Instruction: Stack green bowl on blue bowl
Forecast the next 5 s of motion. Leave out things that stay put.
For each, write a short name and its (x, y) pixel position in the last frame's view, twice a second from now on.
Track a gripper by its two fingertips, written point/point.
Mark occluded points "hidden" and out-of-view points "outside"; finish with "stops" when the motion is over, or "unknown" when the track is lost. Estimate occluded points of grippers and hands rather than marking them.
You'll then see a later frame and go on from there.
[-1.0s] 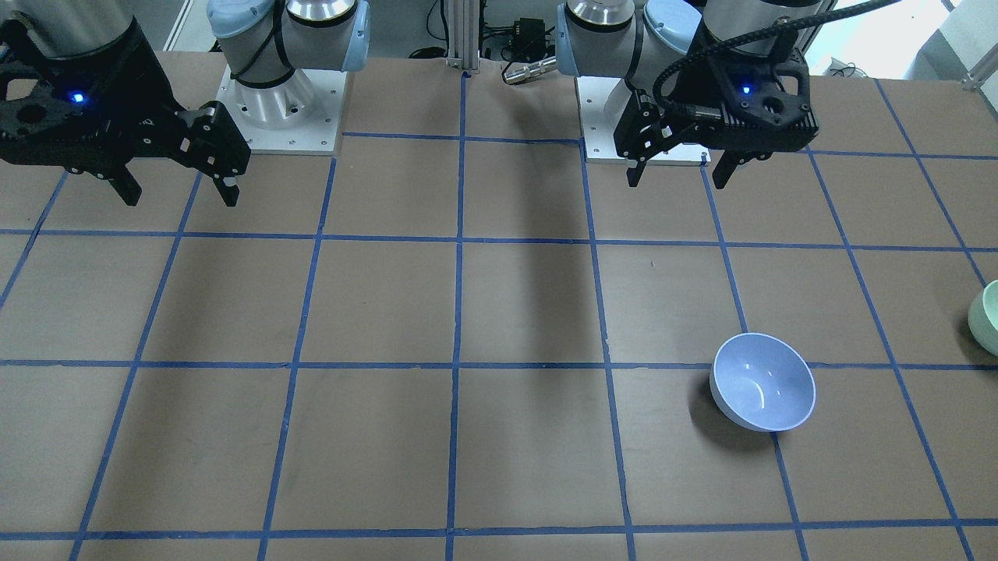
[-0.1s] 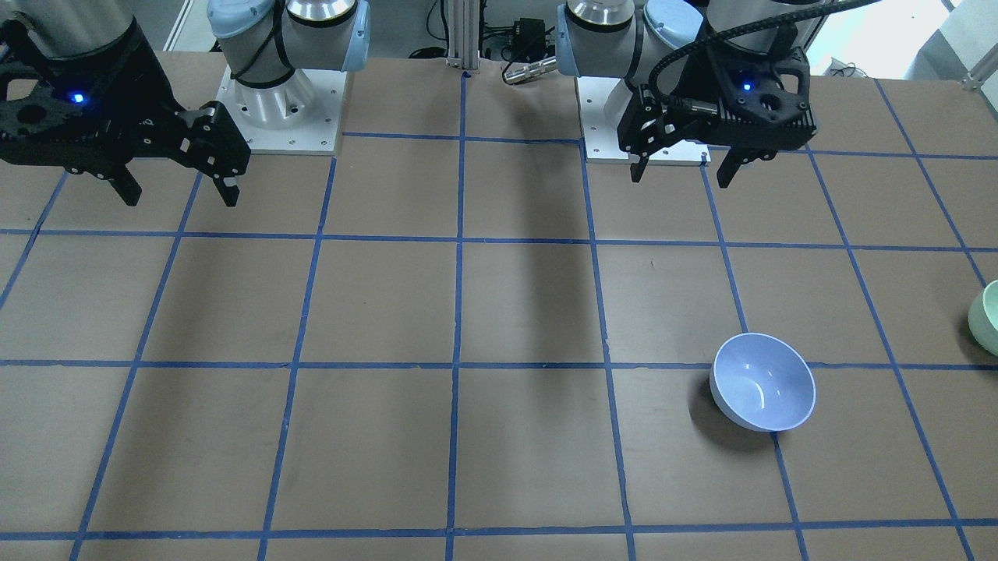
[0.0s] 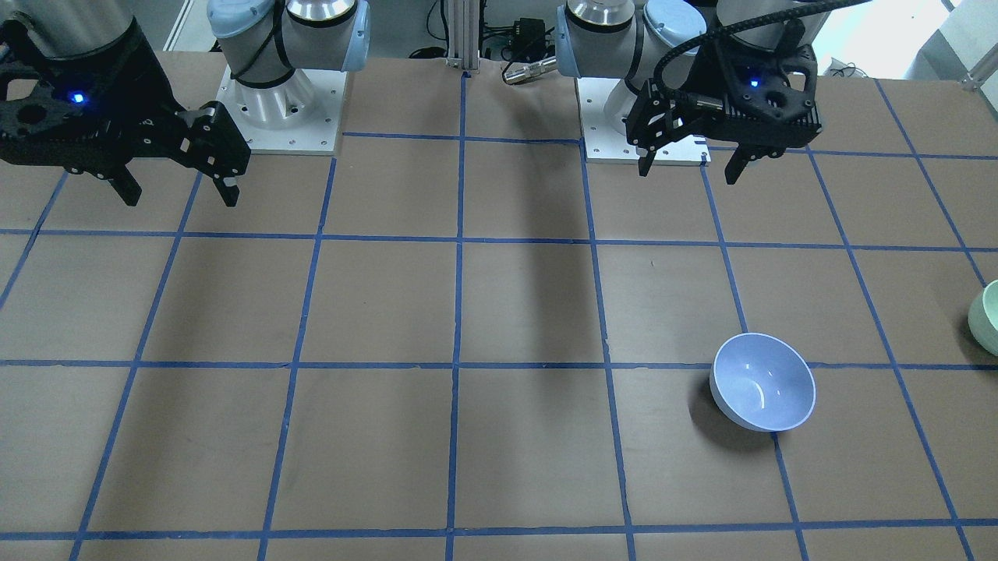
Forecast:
robot's left gripper: (727, 179)/(648, 171) (823, 177)/(748, 158) (968, 215)/(906, 181) outside/(988, 229) outside/(987, 254) outside/(986, 270) outside/(978, 276) outside/(985, 289) (992, 309)/(988, 302) (992, 308)/(988, 302) outside

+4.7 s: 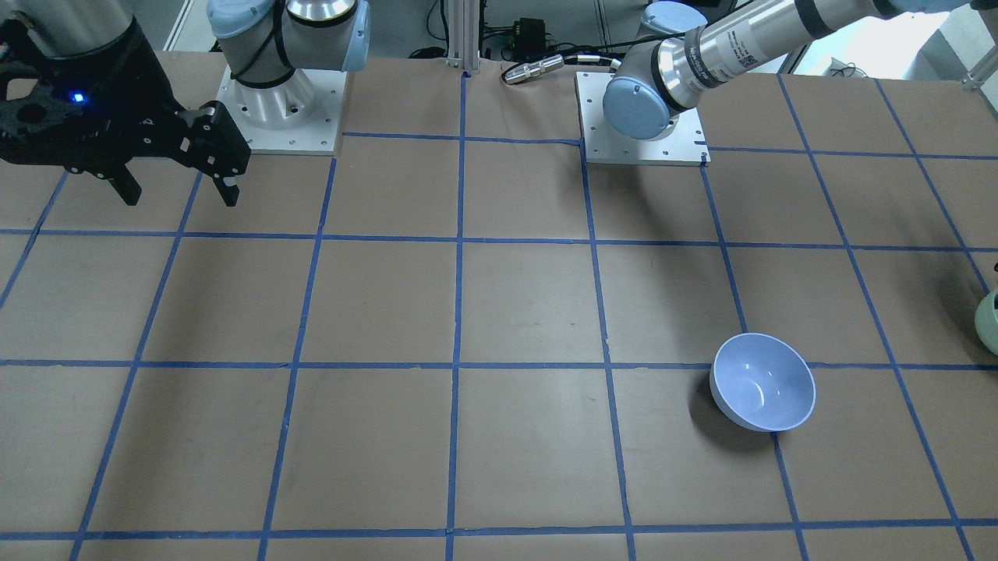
green bowl: (996, 321) (984, 337) (971, 353) (937, 365) (845, 366) (801, 368) (791, 371) (783, 374) (775, 376) stops
robot's left gripper: (995, 307)/(991, 300) outside outside (893, 328)/(891, 324) (803, 334)/(801, 330) (765, 335)/(763, 332) (760, 338)/(758, 335) (778, 346)/(761, 320) (828, 291)/(786, 241) (829, 202)/(768, 155) (729, 178)/(659, 147)

